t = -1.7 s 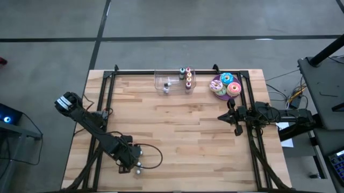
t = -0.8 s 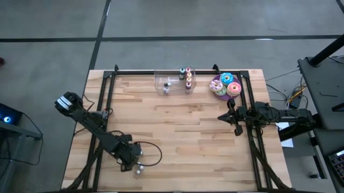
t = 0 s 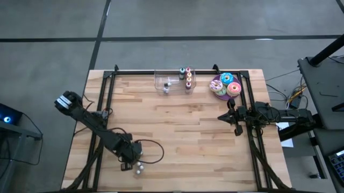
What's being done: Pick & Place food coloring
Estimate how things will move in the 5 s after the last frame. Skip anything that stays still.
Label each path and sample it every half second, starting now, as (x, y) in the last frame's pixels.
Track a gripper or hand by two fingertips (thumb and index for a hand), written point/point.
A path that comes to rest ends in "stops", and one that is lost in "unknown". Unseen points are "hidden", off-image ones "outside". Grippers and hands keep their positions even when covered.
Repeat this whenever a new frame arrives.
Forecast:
human hand: outside outside outside outside outside (175, 192)/(166, 184) (173, 186)/(165, 171) (175, 182)/(166, 168) stops
robot's left gripper: (133, 156)/(132, 158) (136, 140)/(135, 142) (148, 115)/(148, 117) (155, 96)/(155, 97) (163, 79)/(163, 81) (165, 76)/(165, 77) (162, 75)/(163, 76) (163, 76)/(164, 77) stops

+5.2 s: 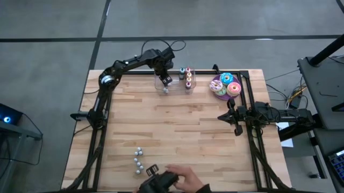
human hand: (175, 184)/(166, 170) (176, 192)/(167, 185) outside outside outside outside outside outside outside outside outside
robot's left gripper: (163, 75)/(165, 77) (165, 77)/(166, 79) (166, 89)/(167, 92) (161, 110)/(161, 114) (149, 130)/(148, 134) (141, 135)/(140, 141) (140, 142)/(138, 148) (142, 145)/(140, 151) stops

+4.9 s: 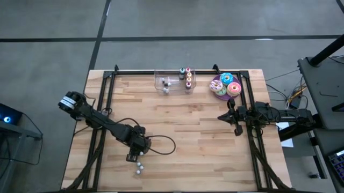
human hand: outside outside outside outside outside outside outside (177, 192)/(165, 184) (177, 192)/(168, 181) (177, 190)/(170, 177) (178, 189)/(171, 176)
robot's left gripper: (143, 146)/(141, 152) (142, 148)/(141, 152) (142, 150)/(141, 152) (141, 149)/(141, 150) (144, 139)/(144, 140) (155, 113)/(155, 115) (159, 86)/(160, 88) (163, 76)/(163, 77) (163, 79)/(164, 80) (164, 81)/(165, 83) (165, 83)/(165, 83)

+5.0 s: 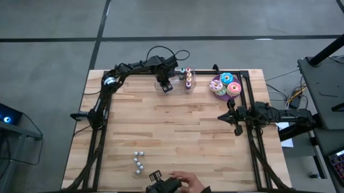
robot's left gripper: (165, 83)/(165, 83) (165, 83)/(165, 83) (164, 83)/(165, 84) (164, 83)/(165, 85) (164, 80)/(165, 83) (167, 80)/(168, 84) (164, 100)/(164, 103) (153, 119)/(153, 122) (146, 136)/(145, 141) (146, 150)/(144, 154) (145, 152)/(144, 157)

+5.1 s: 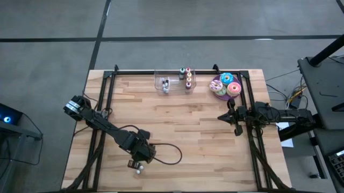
small white-capped food coloring bottle: hidden hidden hidden hidden hidden hidden hidden hidden (159, 112) (167, 93) hidden
robot's left gripper: (145, 151)/(144, 155) (145, 151)/(143, 156) (144, 151)/(143, 155) (144, 151)/(143, 156) (144, 152)/(143, 156) (144, 152)/(143, 155) (144, 152)/(144, 153) (148, 137)/(148, 139) (160, 110)/(160, 111) (166, 88)/(167, 89) (163, 78)/(164, 79)

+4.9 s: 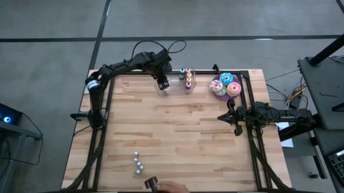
human hand: (169, 192)/(158, 189) (170, 191)/(159, 182) (171, 190)/(159, 177) (171, 190)/(160, 177) (172, 189)/(161, 177) (172, 189)/(162, 177) (173, 189)/(162, 177) (173, 189)/(162, 177) (173, 190)/(162, 177) (175, 192)/(163, 180) outside
robot's left gripper: (164, 79)/(165, 80) (162, 79)/(162, 80) (161, 80)/(161, 81) (160, 79)/(160, 80) (160, 80)/(160, 81) (160, 81)/(160, 82) (160, 81)/(160, 82) (160, 81)/(161, 83) (160, 80)/(161, 83) (162, 76)/(163, 79) (165, 84)/(166, 87)

